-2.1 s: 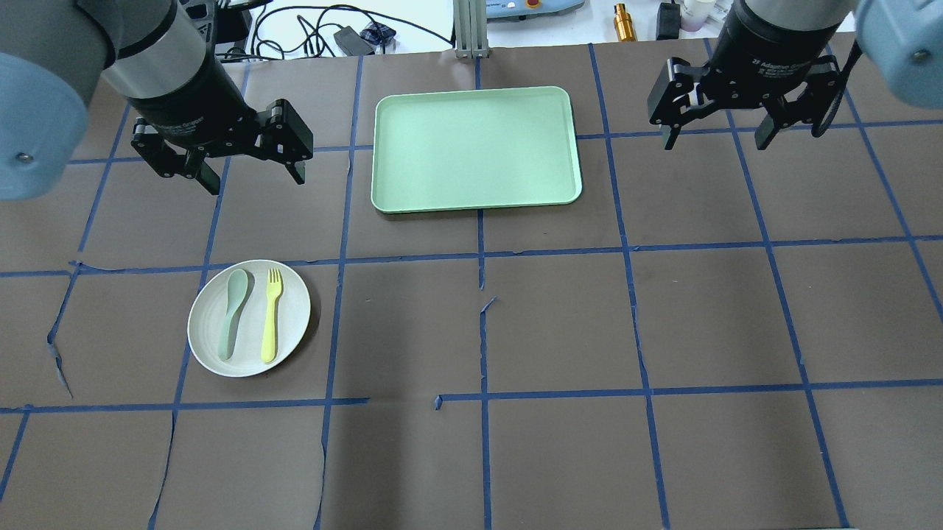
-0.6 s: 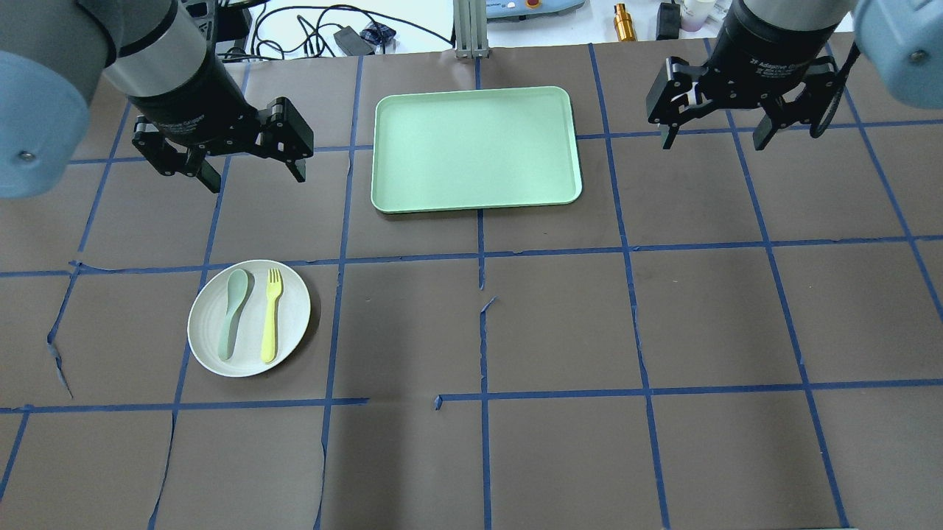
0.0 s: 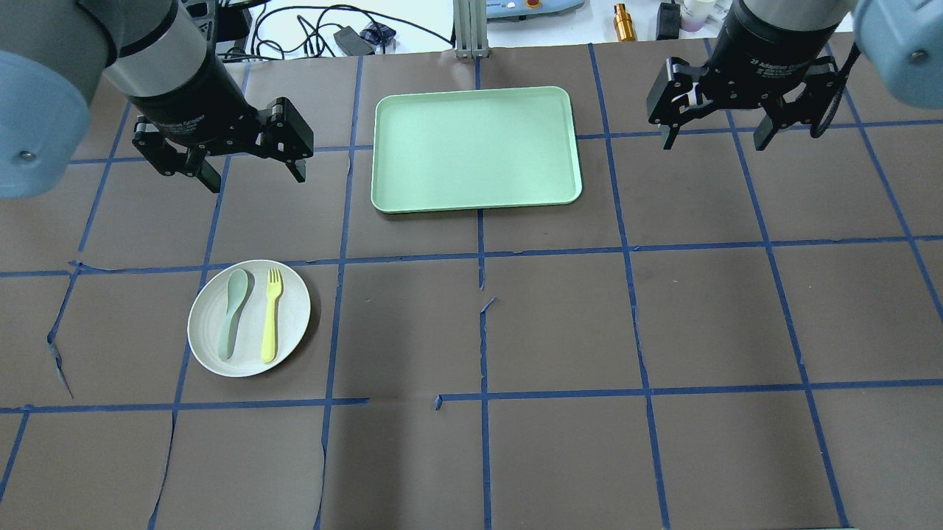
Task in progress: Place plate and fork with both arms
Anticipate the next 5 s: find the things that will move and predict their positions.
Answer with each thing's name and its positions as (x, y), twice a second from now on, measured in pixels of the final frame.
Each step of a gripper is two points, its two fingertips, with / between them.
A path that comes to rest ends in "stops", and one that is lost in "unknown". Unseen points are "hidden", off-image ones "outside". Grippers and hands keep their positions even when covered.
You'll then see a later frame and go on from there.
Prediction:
white round plate: (249, 318) (249, 318) (249, 318) (249, 318) (249, 318) (249, 318) (247, 315) (246, 311) (249, 295) (262, 258) (302, 212)
yellow plastic fork: (271, 314) (271, 314) (271, 314) (271, 314) (271, 314) (271, 313) (269, 310) (267, 307) (268, 291) (283, 253) (324, 208)
pale green spoon: (233, 312) (233, 312) (233, 312) (233, 312) (233, 312) (233, 312) (231, 309) (228, 307) (232, 291) (256, 257) (310, 214)
robot's left gripper: (223, 187)/(300, 175) (222, 187)/(299, 176) (174, 210)/(242, 201) (159, 261)/(214, 258) (157, 299)/(201, 299) (171, 313)/(210, 310) (181, 319)/(206, 317) (192, 316)/(196, 316) (192, 300)/(195, 299) (201, 260)/(203, 259) (243, 225)/(245, 225)

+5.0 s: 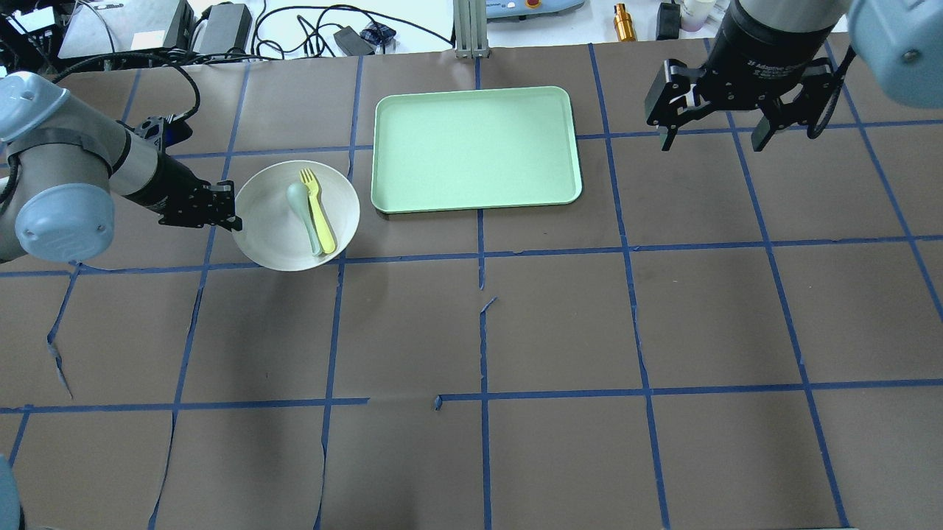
white round plate: (296, 215) (370, 183) (419, 158) (449, 148) (465, 151) (475, 150) (480, 147) stops
yellow plastic fork: (318, 211) (389, 180) (437, 156) (466, 147) (481, 149) (491, 148) (496, 144) stops
pale green spoon: (304, 216) (374, 187) (422, 163) (451, 153) (467, 155) (476, 154) (480, 150) stops
robot's left gripper: (238, 228)/(240, 227) (312, 194)/(314, 193) (369, 168)/(370, 167) (406, 156)/(408, 156) (420, 158)/(421, 157) (428, 151)/(430, 150) (416, 150)/(445, 139) (372, 161)/(416, 149) (323, 185)/(374, 176) (269, 157)/(334, 148) (241, 163)/(314, 155)

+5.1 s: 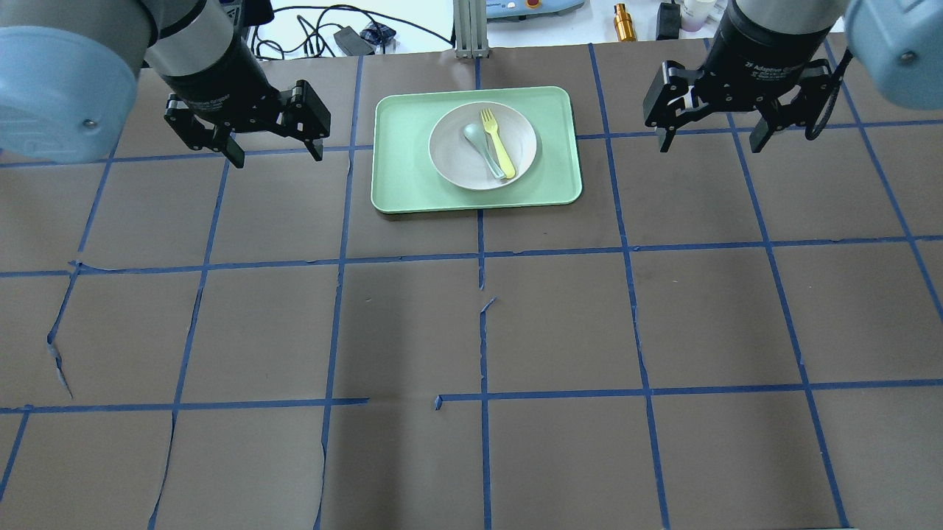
robot's left gripper: (238, 163)/(311, 156) (233, 167)/(306, 161) (234, 171)/(307, 165) (234, 173)/(307, 168) (235, 176)/(308, 170) (236, 181)/(309, 176) stops
robot's right gripper: (666, 142)/(750, 143) (645, 144)/(720, 143) (577, 167)/(636, 160) (527, 178)/(575, 163) (511, 153)/(555, 135) (510, 141)/(551, 125) (500, 152)/(532, 139) (496, 157)/(527, 143) (499, 156)/(527, 143) (500, 160)/(524, 149) (497, 161)/(522, 150)

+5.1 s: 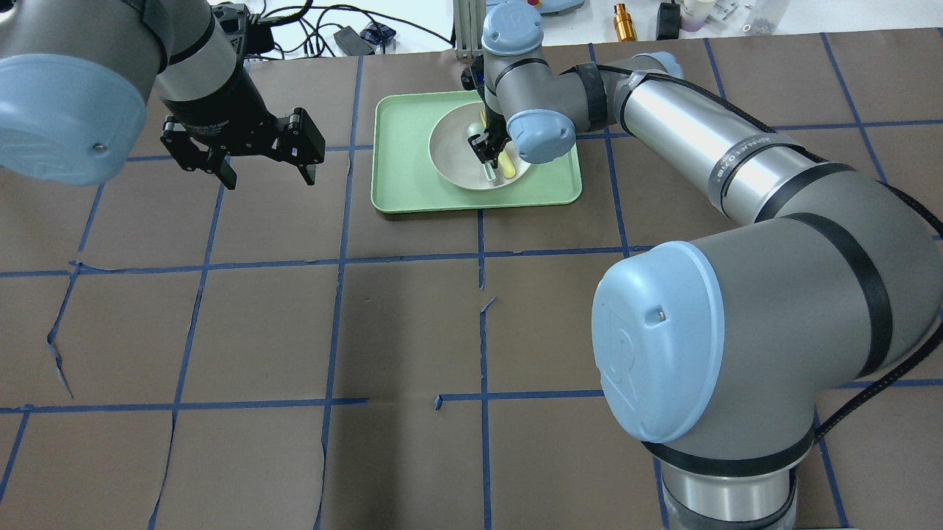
yellow plastic fork: (497, 143) (497, 142) (497, 141) (512, 131) (538, 129) (551, 128) (553, 142) (555, 153) stops
robot's right gripper: (497, 162)/(521, 151) (499, 164)/(515, 157) (503, 162)/(513, 157) (506, 144)/(517, 140) (539, 148)/(551, 146) (550, 151)/(561, 151) (551, 165)/(562, 165) (549, 166)/(566, 166) (542, 154)/(587, 153) (588, 115)/(649, 109) (626, 115)/(705, 107)

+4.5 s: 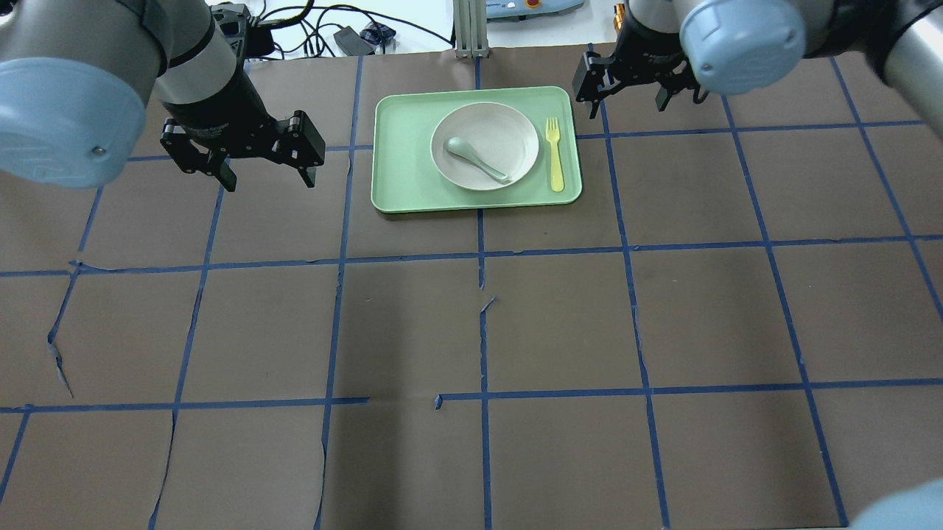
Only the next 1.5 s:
robot's right gripper: (593, 113)/(657, 107) (628, 117)/(707, 109) (632, 133)/(712, 128) (631, 134)/(711, 130)

